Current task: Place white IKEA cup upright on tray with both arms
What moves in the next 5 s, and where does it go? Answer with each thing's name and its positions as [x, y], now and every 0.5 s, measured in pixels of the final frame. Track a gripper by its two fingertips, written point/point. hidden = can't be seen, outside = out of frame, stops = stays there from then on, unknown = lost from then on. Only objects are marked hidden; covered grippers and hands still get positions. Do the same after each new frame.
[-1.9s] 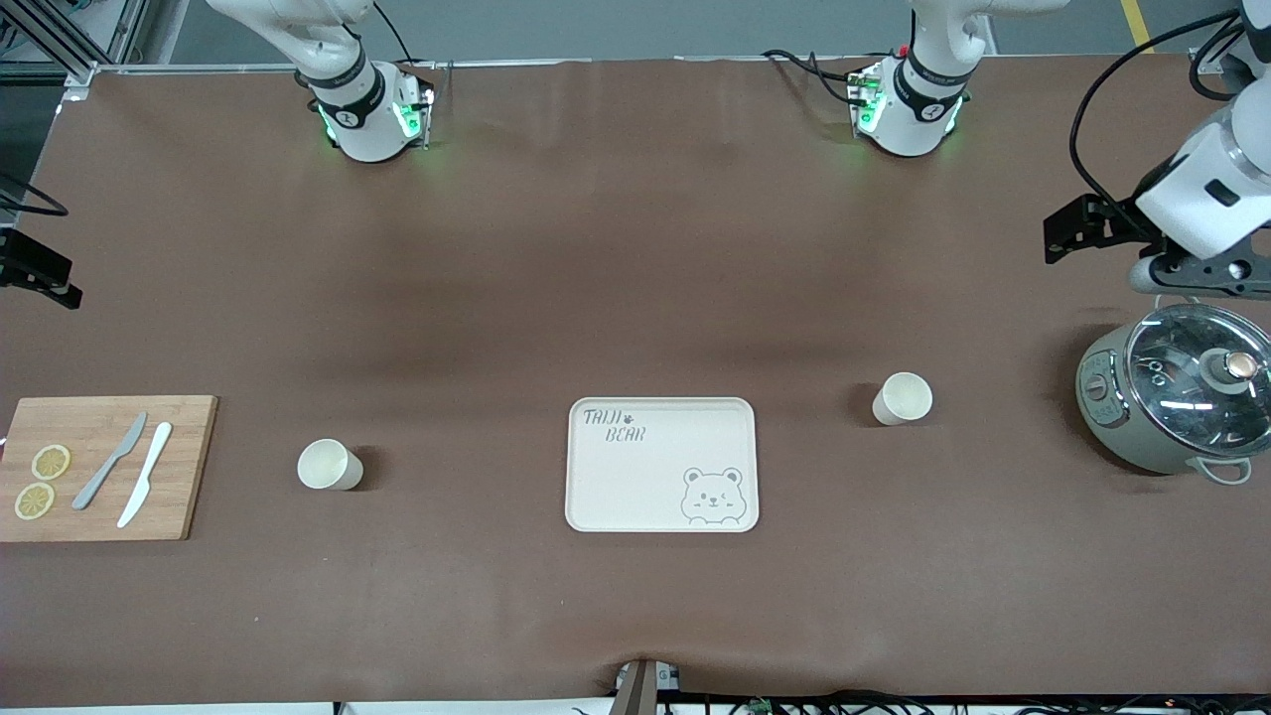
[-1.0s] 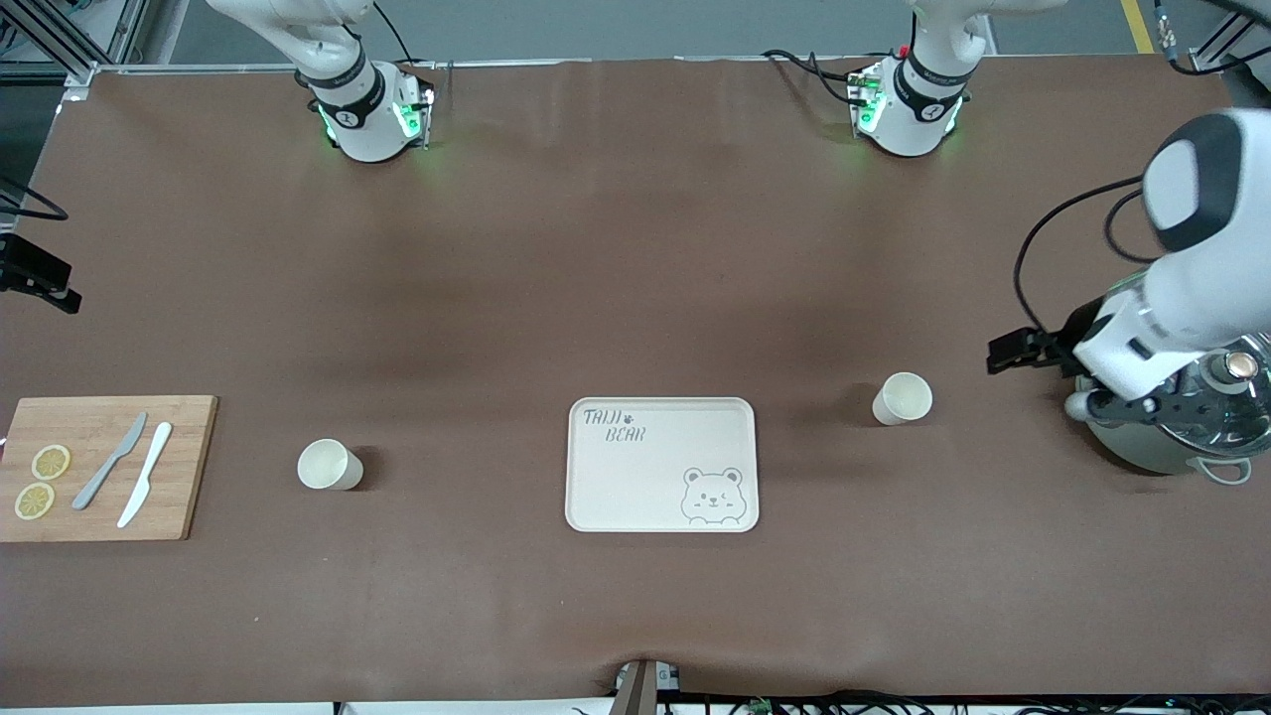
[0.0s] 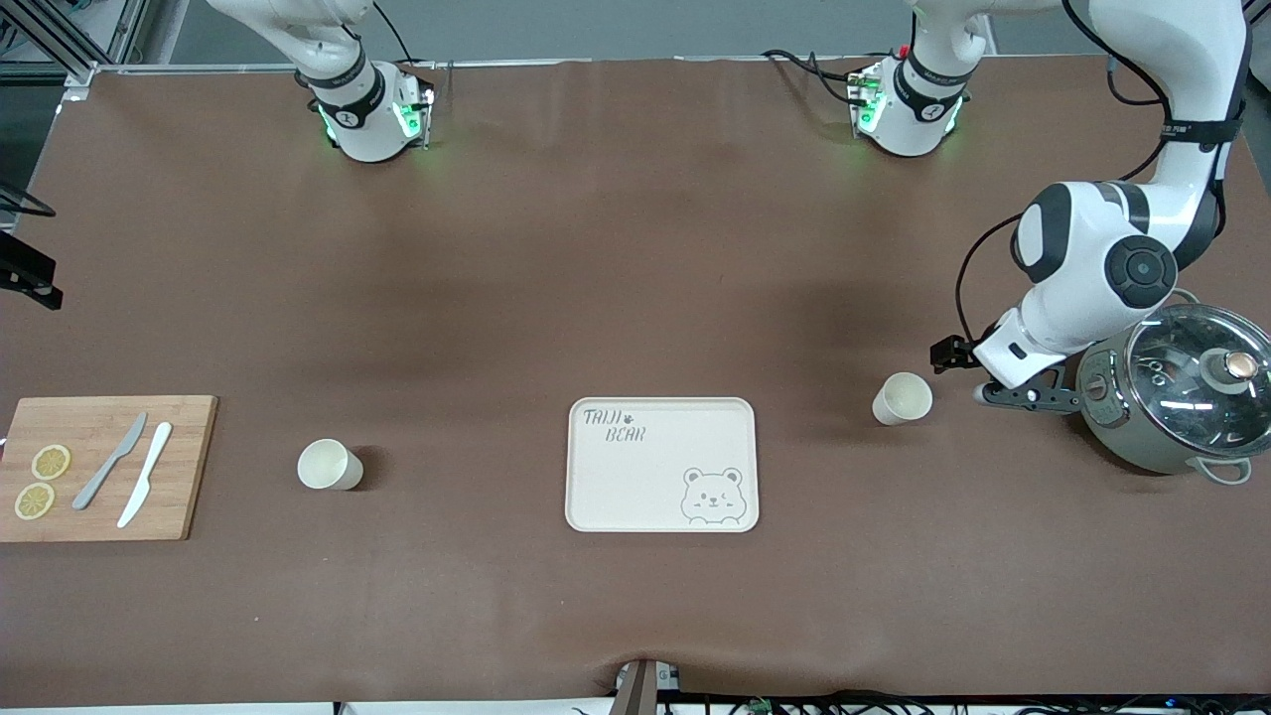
white cup: [902, 399] [902, 399] [902, 399] [902, 399] [902, 399] [901, 402] [900, 404] [895, 412] [881, 428] [856, 436] [820, 440]
robot's left gripper: [938, 370]/[996, 376] [935, 377]/[992, 382] [908, 395]/[963, 400] [898, 401]/[952, 405] [897, 404]/[951, 408] [891, 405]/[944, 409] [907, 410]/[926, 411] [913, 418]/[915, 418] [896, 434]/[898, 434] [855, 442]/[858, 442] [830, 444]/[832, 443]
robot's right gripper: outside/[56, 303] [62, 346]/[135, 341] [175, 408]/[238, 406] [211, 420]/[271, 418] [232, 430]/[289, 429] [241, 438]/[297, 437] [251, 445]/[306, 444] [258, 456]/[313, 454] [260, 464]/[315, 462] [272, 468]/[325, 466] [284, 470]/[336, 468]

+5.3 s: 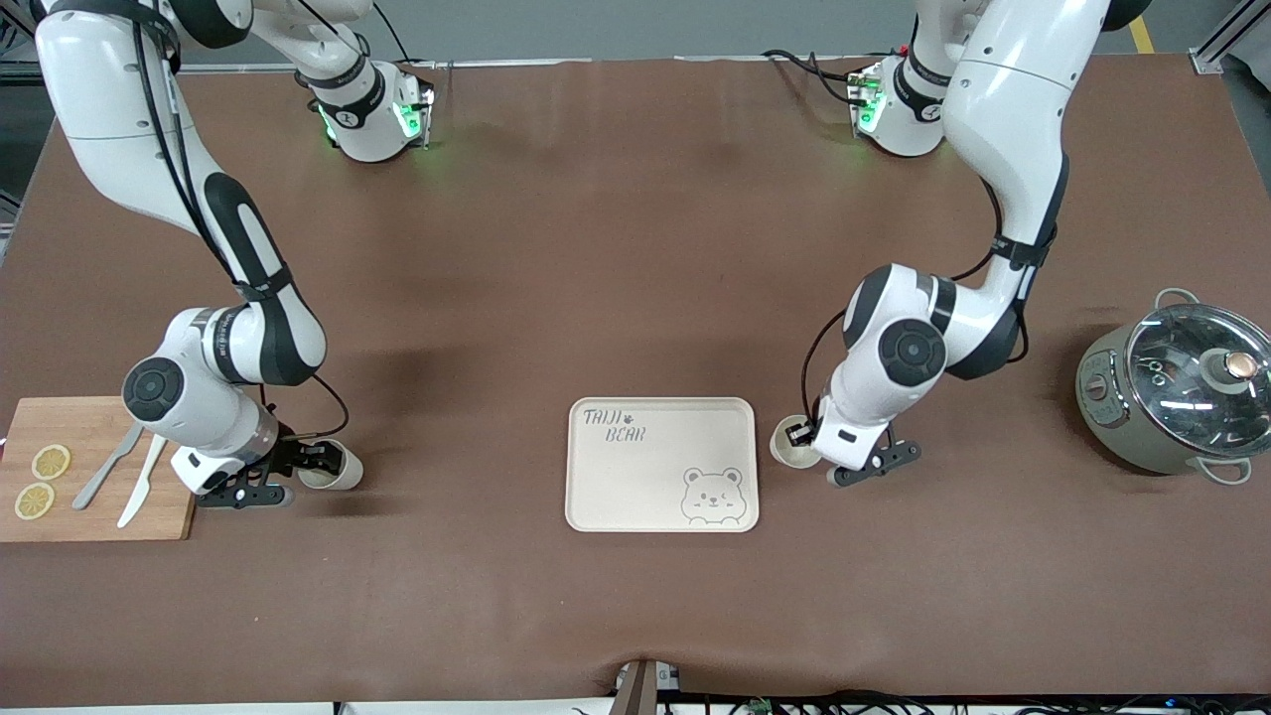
white cup: [330, 465] [330, 465] [339, 465] [348, 465] [434, 463] [536, 462] [591, 463] [605, 463] [612, 464] stops
white cup: [798, 443] [792, 463] [767, 462] [742, 461] [733, 457] stops
robot's left gripper: [809, 440]/[811, 439] [803, 459]/[805, 458] [781, 462]/[783, 461] [751, 459]/[753, 458] [738, 453]/[740, 452] [734, 458]/[752, 449] [726, 468]/[775, 446] [754, 474]/[804, 447] [805, 468]/[862, 447] [860, 498]/[915, 486] [863, 501]/[917, 488]
robot's right gripper: [288, 471]/[334, 469] [296, 467]/[324, 466] [313, 467]/[316, 467] [324, 467]/[326, 467] [397, 462]/[399, 462] [528, 454]/[530, 455] [579, 460]/[581, 461] [595, 457]/[597, 458] [599, 457]/[601, 458] [575, 457]/[608, 469] [533, 426]/[590, 445]

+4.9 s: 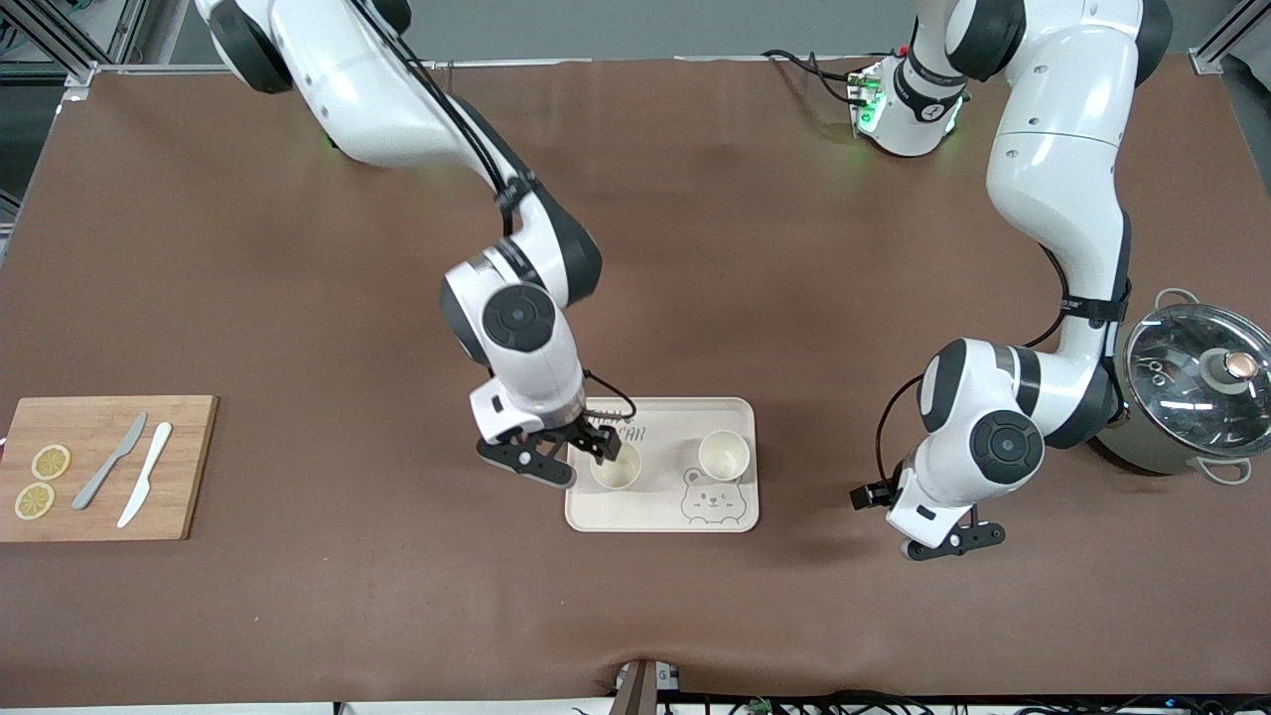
robot's left gripper: [865, 502]/[920, 489] [881, 503]/[939, 488] [938, 492]/[1000, 475] [1014, 421]/[1090, 413] [1043, 312]/[1128, 307] [1032, 265]/[1116, 263] [1050, 282]/[1130, 278] [1057, 282]/[1139, 284] [1088, 290]/[1178, 295] [1089, 297]/[1180, 302] [1088, 299]/[1179, 305]
robot's right gripper: [544, 438]/[599, 456] [351, 312]/[425, 327] [88, 289]/[163, 293] [67, 293]/[145, 296] [23, 286]/[104, 292] outside/[83, 280] stops

